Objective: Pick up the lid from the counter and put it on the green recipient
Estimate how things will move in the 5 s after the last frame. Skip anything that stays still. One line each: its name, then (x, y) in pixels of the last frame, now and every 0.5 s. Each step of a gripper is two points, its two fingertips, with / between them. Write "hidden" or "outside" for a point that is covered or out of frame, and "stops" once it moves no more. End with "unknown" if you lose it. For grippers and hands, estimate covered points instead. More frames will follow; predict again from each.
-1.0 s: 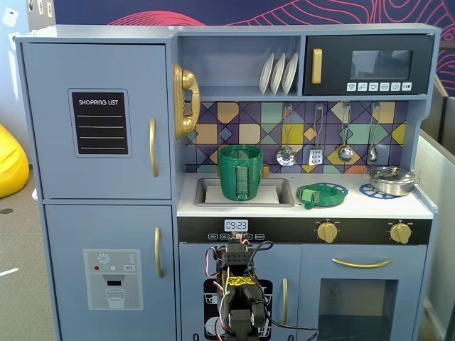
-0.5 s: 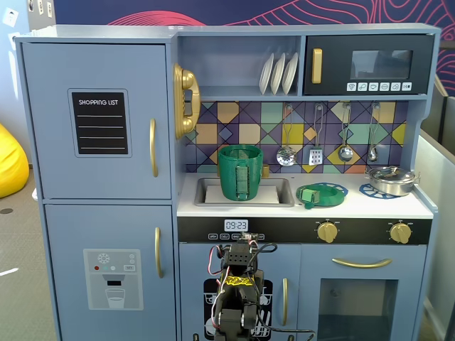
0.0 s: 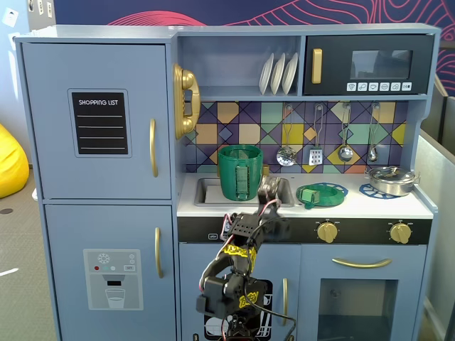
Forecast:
green plastic lid: (320, 196) (320, 196) (320, 196) (318, 195) (310, 186) (282, 146) (252, 135) (242, 140) (240, 148) stops
black robot gripper: (266, 222)/(285, 224) (291, 198)/(314, 197) (305, 195)/(326, 195) (305, 194)/(320, 194) (298, 185)/(310, 185) (271, 145)/(284, 146) (244, 133)/(256, 133) (236, 138)/(248, 138) (233, 146)/(248, 146) (230, 150)/(250, 150) (226, 161)/(246, 161)

